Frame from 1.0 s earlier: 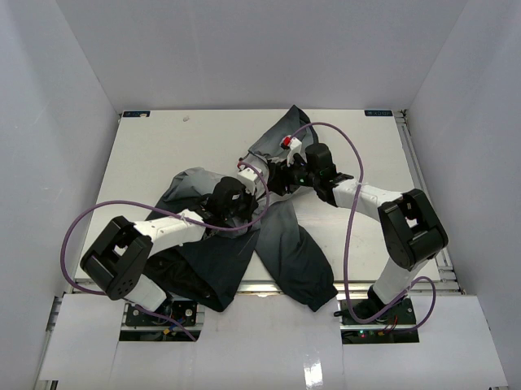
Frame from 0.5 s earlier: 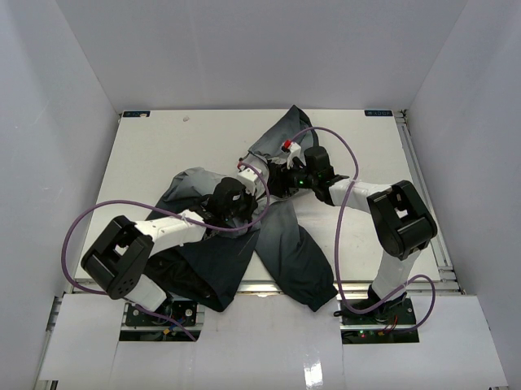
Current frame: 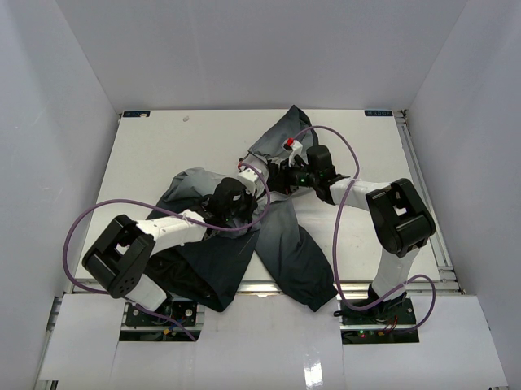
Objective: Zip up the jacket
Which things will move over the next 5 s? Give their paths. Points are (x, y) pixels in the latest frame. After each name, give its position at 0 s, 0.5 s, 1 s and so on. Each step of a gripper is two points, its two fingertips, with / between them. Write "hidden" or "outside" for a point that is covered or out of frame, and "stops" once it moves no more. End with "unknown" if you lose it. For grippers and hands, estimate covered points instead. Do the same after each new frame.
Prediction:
gray and black hooded jacket: (243, 223) (243, 223) (243, 223) (243, 222) (242, 222) (240, 222) (239, 223) (241, 222) (246, 219) (250, 216) (249, 212)
robot's left gripper: (257, 204)/(257, 204) (257, 204)/(257, 204) (256, 204)/(256, 204) (256, 204)/(256, 204) (254, 203)/(254, 203) (251, 196)/(251, 196) (249, 192)/(249, 192) (243, 193)/(243, 193) (266, 177)/(266, 177) (260, 167)/(273, 170) (233, 151)/(246, 152)
robot's right gripper: (267, 186)/(267, 186) (264, 186)/(265, 186) (262, 186)/(264, 185) (262, 186)/(264, 186) (264, 181)/(264, 181) (273, 157)/(273, 157) (286, 132)/(286, 132) (275, 131)/(275, 131) (280, 108)/(280, 108) (305, 106)/(319, 102) (299, 193)/(300, 193)

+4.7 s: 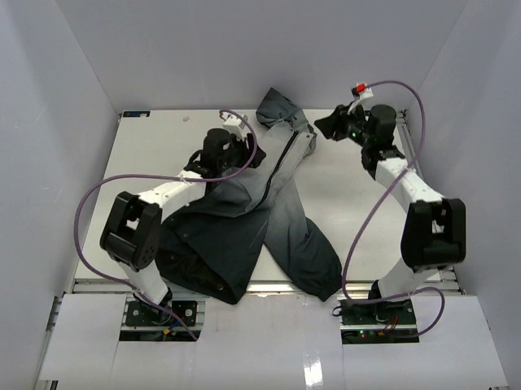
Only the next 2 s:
gray and black hooded jacket: (250, 213) (248, 212) (251, 206) (253, 201) (252, 201)
robot's left gripper: (251, 152)/(264, 154) (229, 176)/(241, 176) (225, 172)/(235, 171) (222, 145)/(240, 146) (213, 143)/(232, 151)
robot's right gripper: (313, 124)/(320, 122) (288, 218)/(288, 218) (282, 214)/(283, 214) (312, 170)/(316, 172) (311, 146)/(332, 149)

